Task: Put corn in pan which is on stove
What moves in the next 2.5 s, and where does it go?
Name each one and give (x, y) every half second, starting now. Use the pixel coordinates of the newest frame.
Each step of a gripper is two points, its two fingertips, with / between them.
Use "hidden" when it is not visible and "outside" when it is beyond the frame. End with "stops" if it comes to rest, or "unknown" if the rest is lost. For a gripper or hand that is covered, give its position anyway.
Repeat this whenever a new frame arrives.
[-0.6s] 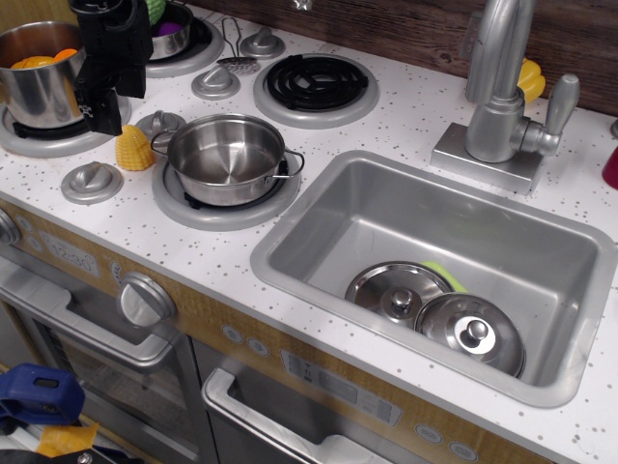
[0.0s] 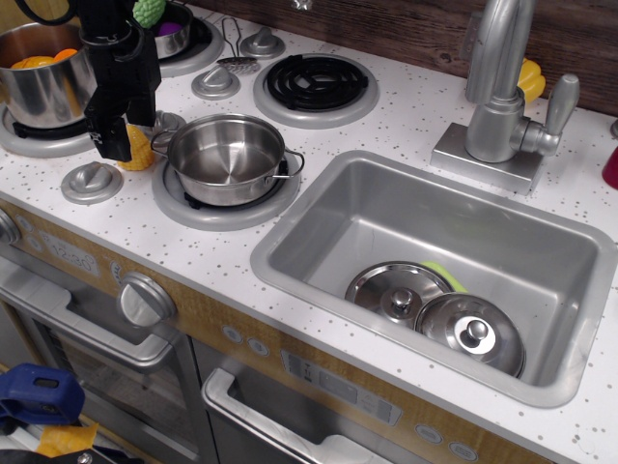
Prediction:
yellow toy corn: (134, 148) (134, 147) (135, 145) (147, 101) (204, 103) (224, 120)
black robot gripper: (122, 160)/(146, 126) (121, 164)/(139, 139) (125, 160)/(141, 137) (137, 116)/(154, 93) (196, 119)/(210, 96) (217, 137)/(230, 112)

